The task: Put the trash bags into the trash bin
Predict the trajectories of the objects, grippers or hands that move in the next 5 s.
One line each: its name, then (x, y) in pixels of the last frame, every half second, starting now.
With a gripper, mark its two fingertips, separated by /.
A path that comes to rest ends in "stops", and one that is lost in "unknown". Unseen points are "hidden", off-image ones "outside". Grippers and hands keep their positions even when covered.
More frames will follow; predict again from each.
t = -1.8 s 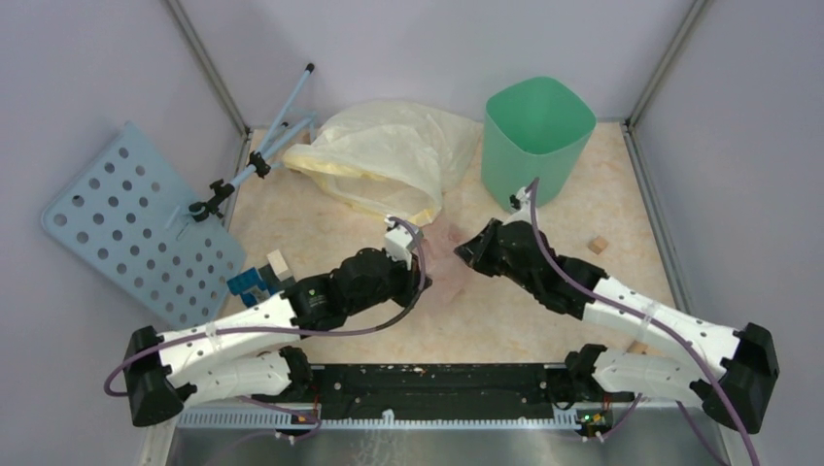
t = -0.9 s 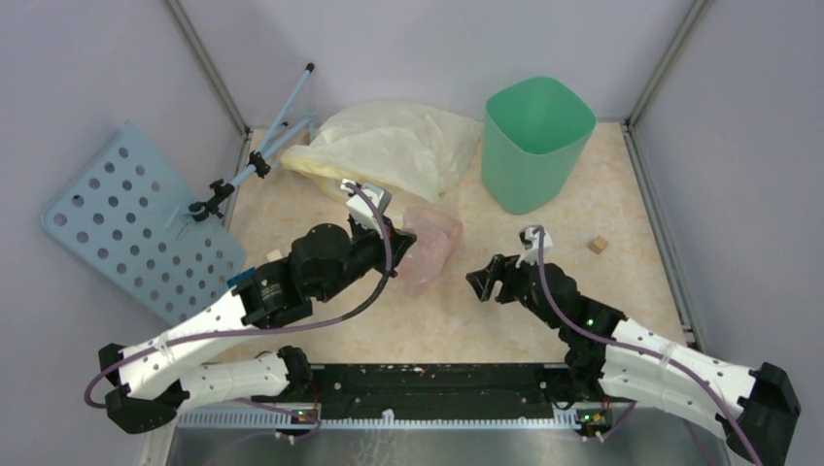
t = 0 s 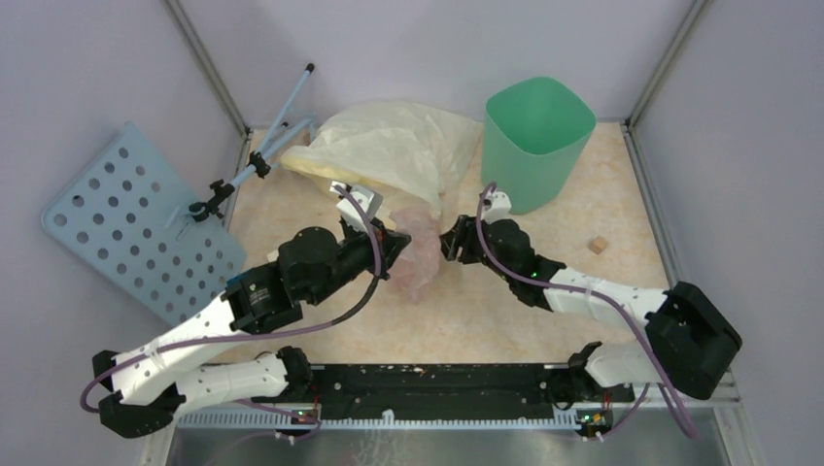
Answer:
pink translucent trash bag: (415, 252) (416, 252) (438, 242) (460, 248) (464, 252) (458, 253) (439, 242) (421, 230) (423, 235) (442, 254) (457, 271)
robot's left gripper: (410, 236)/(410, 236) (400, 238)/(400, 238) (371, 235)/(371, 235) (372, 243)/(372, 243) (395, 250)/(395, 250) (388, 248)/(388, 248) (386, 247)/(386, 247) (352, 231)/(352, 231) (310, 189)/(310, 189) (379, 250)/(379, 250) (392, 243)/(392, 243)
robot's right gripper: (438, 237)/(454, 236) (444, 235)/(444, 235) (519, 230)/(519, 230) (542, 235)/(542, 235) (551, 256)/(563, 260) (503, 283)/(529, 286) (519, 272)/(519, 272) (515, 259)/(515, 259) (487, 209)/(487, 209) (515, 276)/(515, 276) (506, 264)/(526, 262)

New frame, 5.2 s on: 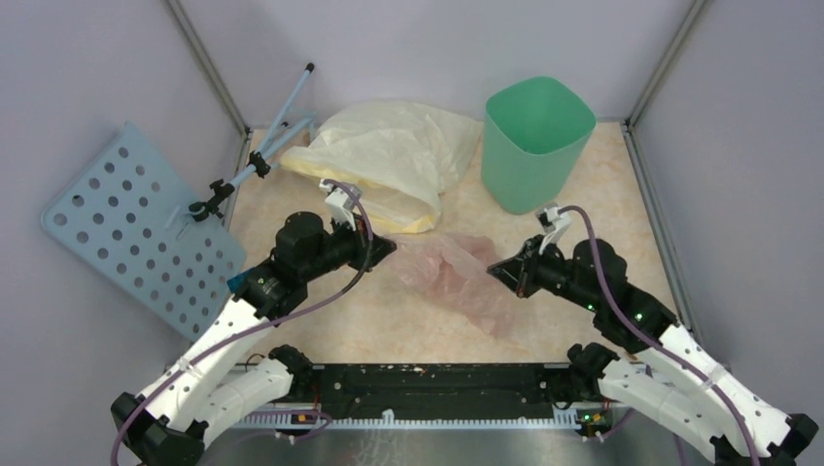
pink translucent trash bag: (457, 278) (453, 271) (446, 249) (429, 238) (425, 245) (427, 251) (413, 258) (404, 259) (401, 258) (402, 261) (407, 264)
robot's left gripper: (396, 244)/(396, 244) (396, 242)/(396, 242) (401, 234)/(401, 234) (382, 211)/(382, 211) (391, 227)/(391, 227) (385, 229)/(385, 229) (353, 228)/(353, 228) (343, 237)/(343, 237) stops
robot's right gripper: (487, 267)/(487, 267) (441, 282)/(441, 282) (439, 249)/(439, 249) (460, 248)/(460, 248) (453, 252)/(469, 246) (479, 271)/(500, 265) (483, 288)/(495, 284) (451, 304)/(470, 290) (435, 302)/(450, 283) (431, 312)/(439, 298) (451, 297)/(451, 297)

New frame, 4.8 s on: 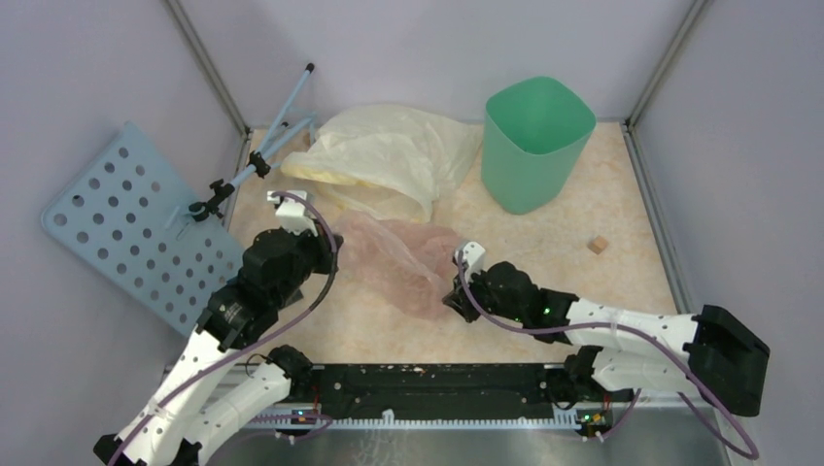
pink translucent trash bag: (404, 263) (412, 266) (422, 266) (435, 262) (442, 260) (447, 263) (468, 271) (471, 273) (466, 275) (426, 258) (435, 271)
robot's left gripper: (342, 236)/(342, 236) (342, 240)/(342, 240) (312, 240)/(350, 238) (330, 237)/(333, 237) (395, 259)/(395, 259) (430, 273)/(430, 273) (440, 267)/(440, 267) (458, 273)/(458, 273) (415, 270)/(415, 270) (383, 244)/(386, 245) (386, 258)/(386, 258)
robot's right gripper: (444, 299)/(444, 299) (462, 288)/(462, 288) (466, 274)/(466, 274) (465, 270)/(465, 270) (463, 268)/(463, 268) (464, 269)/(464, 269) (472, 270)/(472, 270) (472, 275)/(472, 275) (489, 257)/(489, 257) (485, 258)/(485, 258) (474, 266)/(474, 266)

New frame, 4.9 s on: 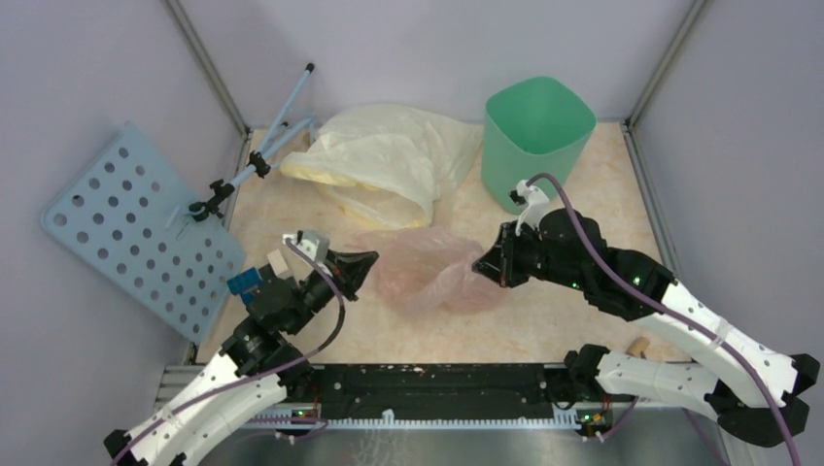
pink translucent trash bag: (435, 272) (438, 270) (440, 272) (439, 276) (444, 278) (450, 252) (436, 264) (434, 262) (449, 281) (453, 270) (454, 268)
robot's left gripper: (378, 253)/(378, 253) (417, 271)/(417, 271) (435, 274)/(435, 274) (459, 296)/(459, 296) (458, 299)/(458, 299) (435, 286)/(435, 286) (425, 277)/(425, 277) (436, 275)/(448, 288) (423, 288)/(432, 299) (411, 284)/(429, 305) (368, 272)/(397, 287)
robot's right gripper: (474, 264)/(474, 264) (475, 269)/(475, 269) (471, 276)/(471, 276) (464, 278)/(464, 278) (467, 267)/(467, 267) (474, 255)/(474, 255) (495, 244)/(495, 244) (476, 248)/(476, 248) (491, 234)/(491, 234) (501, 225)/(501, 225) (504, 226)/(504, 226)

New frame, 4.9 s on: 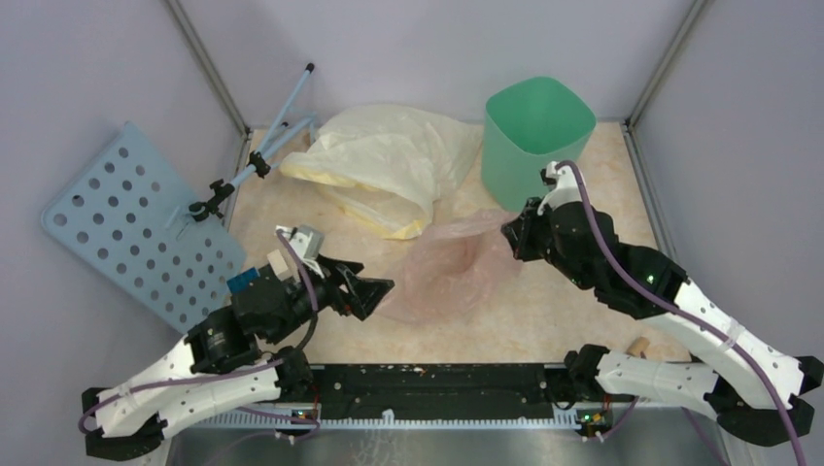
pink translucent trash bag: (453, 268) (456, 270) (459, 272) (460, 271) (461, 269) (465, 245) (463, 241) (460, 242) stops
robot's left gripper: (365, 266)/(394, 281) (367, 291)/(397, 298) (392, 305)/(421, 316) (408, 324)/(414, 327) (402, 308)/(402, 308) (401, 257)/(402, 257) (379, 270)/(407, 285) (371, 273)/(403, 283) (370, 258)/(401, 264) (389, 258)/(389, 258) (389, 236)/(389, 236)
robot's right gripper: (504, 225)/(504, 225) (500, 228)/(500, 228) (501, 236)/(501, 236) (501, 237)/(501, 237) (508, 242)/(508, 242) (511, 252)/(511, 252) (509, 251)/(509, 251) (503, 251)/(503, 251) (499, 252)/(499, 252) (502, 255)/(502, 255) (517, 261)/(517, 261)

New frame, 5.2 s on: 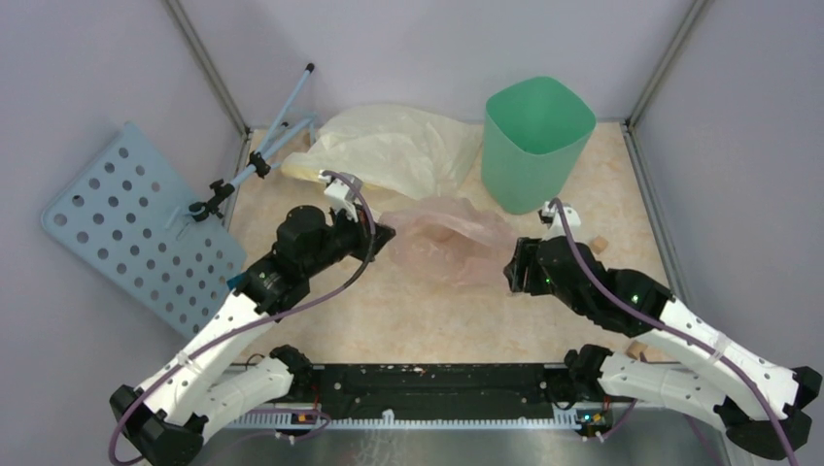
pink translucent trash bag: (452, 245) (461, 256) (460, 260) (460, 260) (458, 260) (460, 261) (462, 261) (461, 266) (454, 262) (447, 264) (451, 270)
robot's left gripper: (394, 230)/(394, 230) (406, 238)/(406, 238) (411, 239)/(411, 239) (413, 237)/(413, 237) (412, 238)/(412, 238) (413, 236)/(413, 236) (425, 235)/(425, 235) (435, 233)/(435, 233) (429, 244)/(429, 244) (474, 276)/(474, 276) (485, 278)/(485, 278)
robot's right gripper: (507, 268)/(527, 266) (500, 254)/(505, 251) (448, 282)/(448, 282) (438, 272)/(438, 272) (446, 255)/(446, 255) (461, 247)/(461, 247) (452, 239)/(452, 239) (440, 252)/(440, 252) (433, 247)/(433, 247) (427, 250)/(427, 250) (444, 252)/(444, 252)

